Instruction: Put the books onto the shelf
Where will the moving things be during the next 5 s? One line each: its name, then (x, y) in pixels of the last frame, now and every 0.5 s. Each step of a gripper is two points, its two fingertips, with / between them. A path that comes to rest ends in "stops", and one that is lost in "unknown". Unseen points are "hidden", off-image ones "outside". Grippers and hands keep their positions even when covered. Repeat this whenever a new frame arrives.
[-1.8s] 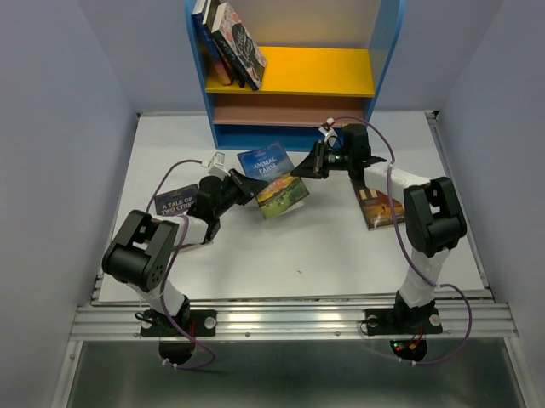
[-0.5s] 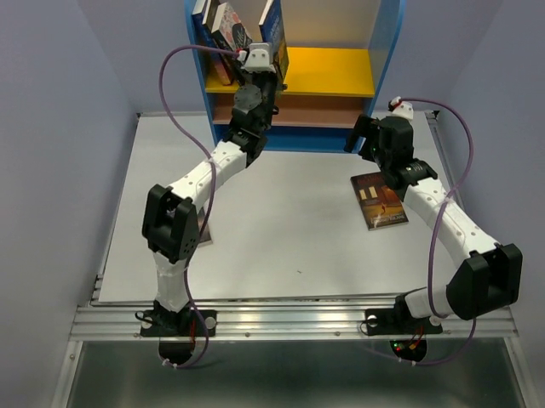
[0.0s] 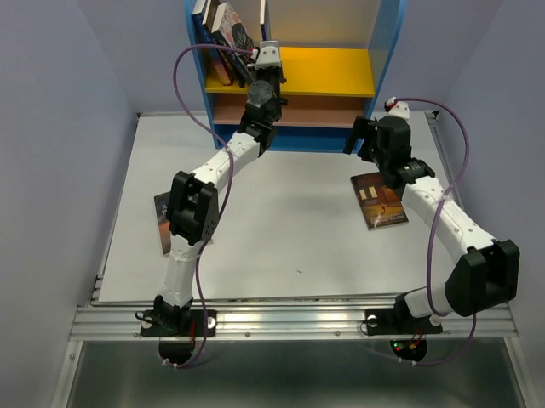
blue and green Animal Farm book: (267, 38) (257, 41) (255, 43) stops
brown Edward Tulane book: (379, 200) (379, 200) (379, 200) (379, 200) (379, 200) (379, 200) (379, 200) (379, 200) (379, 200) (378, 200) (338, 206)
robot's left gripper: (264, 49)/(267, 49) (249, 43)/(252, 43) (246, 46)/(256, 44) (243, 49)/(263, 44) (236, 44)/(255, 38) (231, 36)/(245, 31) (218, 38)/(251, 29) (199, 67)/(235, 58) (238, 154)/(264, 149) (262, 181)/(284, 177) (276, 195)/(297, 191)
robot's right gripper: (349, 139)/(377, 146) (349, 140)/(378, 146) (349, 140)/(377, 146) (348, 141)/(376, 147) (343, 144)/(371, 149) (342, 144)/(370, 149) (339, 145)/(367, 149) (351, 144)/(378, 151) (389, 179)/(411, 195) (375, 183)/(397, 195) (326, 193)/(348, 198)

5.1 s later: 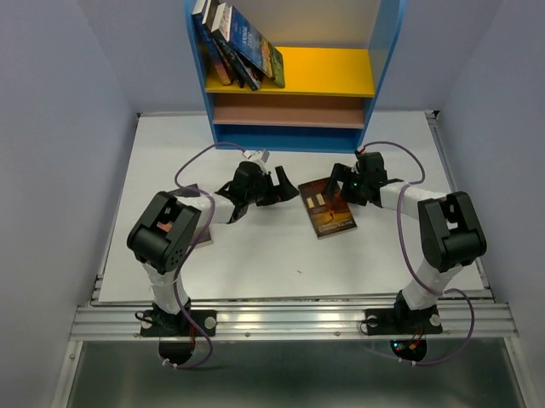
brown Edward Tulane book: (328, 207) (309, 214) (310, 209) (310, 207) (309, 199) (300, 173) (292, 135) (285, 94) (277, 53) (279, 41) (274, 40)
robot's left gripper: (278, 197)/(298, 193) (289, 211)/(301, 208) (290, 209)/(293, 208) (291, 209)/(294, 208) (280, 201)/(299, 196) (280, 178)/(295, 180) (288, 168)/(290, 169) (274, 107)/(278, 108) (274, 46)/(278, 46) (283, 57)/(288, 56) (274, 59)/(279, 58)
robot's right gripper: (321, 194)/(343, 200) (308, 202)/(326, 212) (303, 186)/(316, 194) (313, 198)/(317, 200) (316, 190)/(317, 190) (309, 161)/(310, 161) (307, 153)/(313, 153) (355, 125)/(382, 133) (367, 127)/(396, 137) (365, 130)/(394, 140) (366, 131)/(395, 142)

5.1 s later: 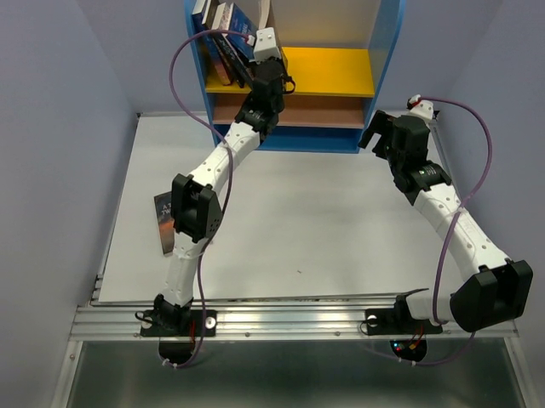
brown Edward Tulane book: (272, 40) (264, 41) (258, 41) (257, 44) (257, 47) stops
robot's left gripper: (270, 58)/(274, 57) (251, 56)/(258, 54) (250, 57)/(262, 54) (245, 49)/(250, 48) (241, 51)/(254, 48) (241, 52)/(263, 47) (233, 51)/(249, 47) (227, 48)/(247, 42) (202, 43)/(237, 33) (167, 117)/(195, 98) (143, 212)/(156, 189)
robot's right gripper: (366, 132)/(396, 142) (366, 132)/(396, 142) (366, 132)/(395, 142) (365, 133)/(395, 143) (364, 135)/(394, 144) (363, 136)/(392, 145) (358, 138)/(387, 146) (355, 140)/(384, 146) (345, 145)/(373, 150) (341, 145)/(368, 148) (335, 149)/(361, 152)

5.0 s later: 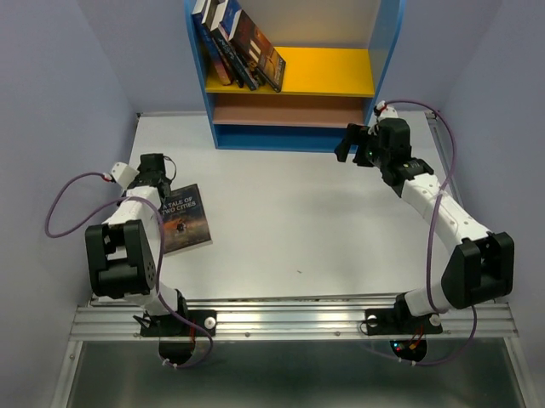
dark A Tale of Two Cities book: (183, 218) (196, 218) (218, 225) (235, 233) (237, 229) (241, 223) (266, 223) (272, 218) (274, 215) (280, 209) (282, 203)
robot's left gripper: (144, 212)/(157, 189) (171, 204)/(186, 183) (224, 201)/(241, 182) (212, 195)/(231, 177) (203, 208)/(222, 190) (218, 215)/(237, 198) (240, 223)/(252, 211) (246, 220)/(252, 214) (250, 216)/(256, 211) (244, 210)/(264, 198) (250, 207)/(269, 203)
robot's right gripper: (335, 149)/(361, 152) (333, 151)/(359, 154) (326, 157)/(351, 161) (278, 222)/(298, 213) (255, 263)/(269, 253) (249, 206)/(270, 205) (258, 197)/(279, 197) (263, 196)/(276, 196) (267, 195)/(274, 194) (279, 193)/(281, 192) (280, 182)/(282, 181)

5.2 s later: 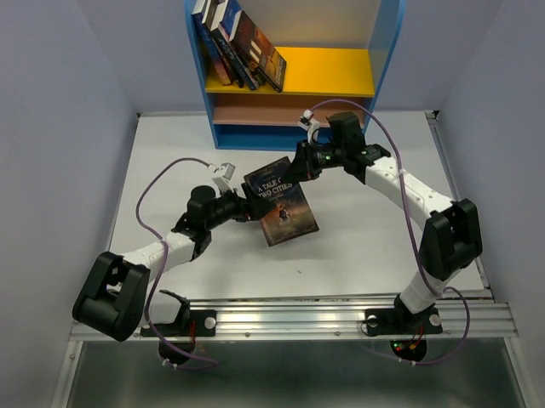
brown Edward Tulane book: (257, 51) (257, 51) (257, 51) (257, 51) (256, 50) (252, 48) (245, 47) stops
dark A Tale of Two Cities book: (281, 201) (280, 195) (272, 140) (270, 69) (273, 46) (269, 39) (258, 41) (256, 42) stops
robot's left gripper: (258, 204)/(275, 204) (270, 200)/(272, 201) (260, 183)/(264, 184) (264, 79)/(271, 80) (278, 54)/(285, 54) (262, 52)/(269, 52) (245, 48)/(260, 47) (242, 46)/(259, 43) (217, 32)/(247, 23) (181, 11)/(220, 15) (210, 45)/(210, 45)
robot's right gripper: (280, 180)/(281, 179) (281, 172)/(282, 171) (316, 134)/(344, 135) (351, 145)/(381, 153) (343, 154)/(373, 161) (339, 155)/(368, 161) (337, 156)/(366, 162) (330, 157)/(358, 162) (323, 159)/(351, 163) (320, 159)/(348, 161) (321, 157)/(350, 157)

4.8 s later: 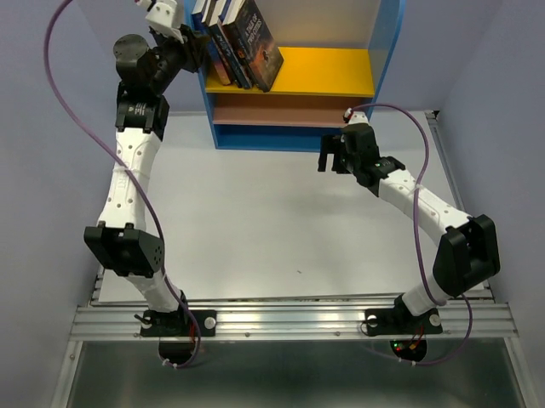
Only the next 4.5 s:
robot's left gripper: (200, 32)/(207, 35) (211, 48)/(211, 48) (214, 54)/(214, 54) (213, 34)/(213, 34) (215, 33)/(215, 33) (215, 30)/(215, 30) (217, 37)/(217, 37) (210, 58)/(239, 67) (166, 166)/(191, 147) unknown
robot's right gripper: (321, 160)/(349, 160) (320, 154)/(349, 154) (320, 155)/(349, 154) (320, 153)/(348, 152) (320, 154)/(349, 152) (320, 152)/(349, 151) (320, 152)/(349, 151) (323, 153)/(353, 152) (366, 171)/(395, 184) unknown

